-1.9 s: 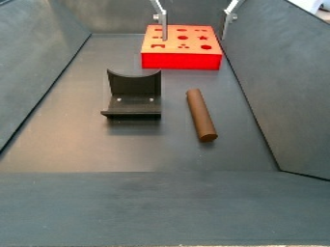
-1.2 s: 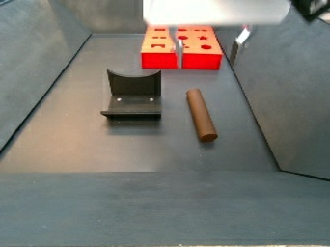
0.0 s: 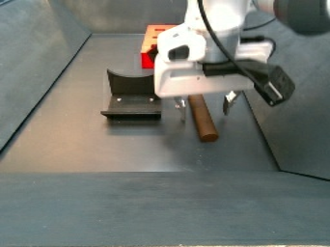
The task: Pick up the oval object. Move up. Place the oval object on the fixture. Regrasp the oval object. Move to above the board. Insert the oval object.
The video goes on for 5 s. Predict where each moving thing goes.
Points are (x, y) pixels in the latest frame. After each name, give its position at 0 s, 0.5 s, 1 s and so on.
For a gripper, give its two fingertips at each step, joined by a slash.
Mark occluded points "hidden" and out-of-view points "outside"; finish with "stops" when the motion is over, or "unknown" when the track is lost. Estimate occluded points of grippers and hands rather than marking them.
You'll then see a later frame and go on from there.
brown oval peg: (202, 115) (202, 115) (202, 115) (202, 115) (207, 115) (209, 113) (208, 111) (211, 98) (215, 80) (220, 55) (214, 37)
gripper: (186, 117)/(222, 113) (186, 120)/(222, 116) (187, 119)/(223, 116) (189, 117)/(224, 115) (196, 119)/(218, 117) (199, 118)/(215, 117) (198, 116)/(214, 115) (198, 110)/(214, 109) (201, 90)/(219, 90) (204, 66)/(224, 66) (206, 36)/(227, 37)

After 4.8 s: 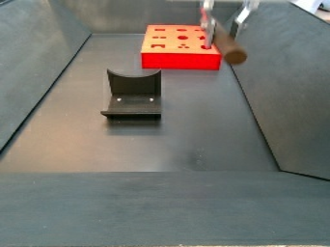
brown oval peg: (223, 40) (200, 32) (178, 28) (158, 26) (138, 22) (135, 21) (132, 26) (135, 58) (134, 79) stops
gripper: (208, 46)/(229, 46) (192, 34)/(212, 35) (166, 32)/(186, 34) (147, 32)/(166, 34) (129, 25)/(149, 27) (122, 22)/(142, 24) (123, 25)/(142, 26) (125, 61)/(142, 60) (125, 85)/(141, 84) (112, 73)/(149, 72) (106, 45)/(148, 44)

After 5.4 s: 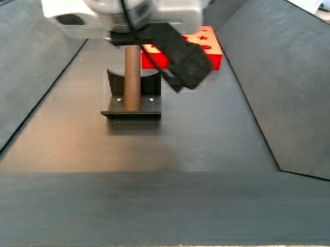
gripper: (119, 44)/(161, 42) (142, 44)/(184, 43) (167, 53)/(204, 56) (170, 52)/(202, 58) (172, 55)/(198, 60) (175, 58)/(193, 58) (179, 61)/(187, 51) (185, 64)/(185, 49) (186, 64)/(187, 49) (179, 63)/(182, 48) (165, 63)/(165, 48)

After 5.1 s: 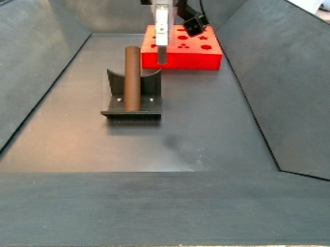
brown oval peg: (133, 79) (133, 79) (133, 79) (130, 61) (127, 38) (123, 20) (119, 11) hidden hidden hidden hidden
gripper: (163, 63)/(163, 48) (154, 63)/(151, 49) (146, 64)/(141, 49) (140, 64)/(134, 49) (137, 38)/(137, 28) outside outside outside outside outside outside

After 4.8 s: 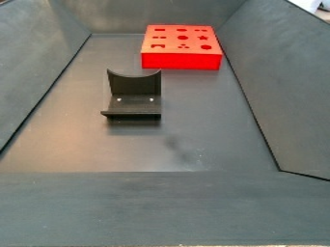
brown oval peg: hidden hidden hidden (184, 0) (183, 2) (181, 4) (180, 5) (180, 6) (182, 7) stops

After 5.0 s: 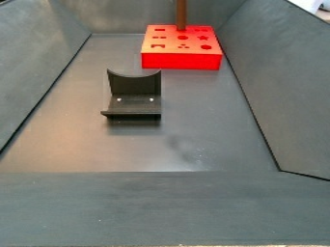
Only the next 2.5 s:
brown oval peg: (182, 9) (182, 10) (183, 11) (180, 14) (178, 17) (177, 20)
gripper: outside outside outside (182, 4)/(184, 6) (179, 6)/(180, 9) (179, 6)/(180, 9)

